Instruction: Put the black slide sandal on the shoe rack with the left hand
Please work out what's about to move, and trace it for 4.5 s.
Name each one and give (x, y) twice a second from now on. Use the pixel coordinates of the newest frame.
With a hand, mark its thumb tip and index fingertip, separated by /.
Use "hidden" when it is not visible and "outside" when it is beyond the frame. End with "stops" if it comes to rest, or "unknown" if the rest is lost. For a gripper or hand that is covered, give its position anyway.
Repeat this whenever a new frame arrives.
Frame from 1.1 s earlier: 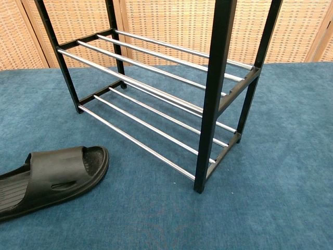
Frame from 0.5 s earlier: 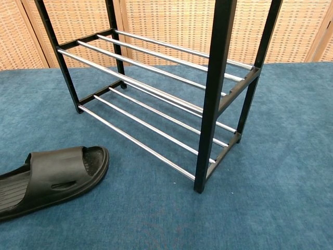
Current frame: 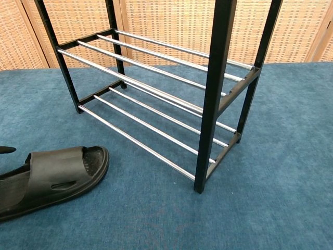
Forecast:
black slide sandal: (44, 184) (45, 183) (42, 168) (16, 133) (10, 74) (38, 47) (74, 32) (94, 27) (96, 37) (96, 39)
black five-fingered robot hand: (0, 207)/(16, 149) (11, 217)/(26, 165) (8, 203)/(19, 152) outside outside outside (65, 53)/(61, 15) (81, 49)/(72, 14) (78, 48)/(75, 10) (81, 41)/(82, 3)

